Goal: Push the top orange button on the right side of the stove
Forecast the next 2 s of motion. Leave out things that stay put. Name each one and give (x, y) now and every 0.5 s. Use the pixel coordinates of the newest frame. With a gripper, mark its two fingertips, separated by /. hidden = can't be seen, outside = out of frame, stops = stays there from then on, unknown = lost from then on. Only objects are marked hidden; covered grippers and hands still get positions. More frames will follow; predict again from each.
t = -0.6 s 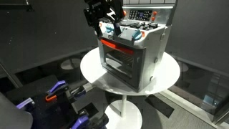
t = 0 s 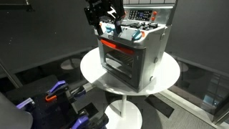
black robot gripper: (101, 34)/(119, 33) (109, 21)/(127, 15) (123, 6)/(142, 0) (137, 6)/(158, 0) (147, 9)/(168, 3)

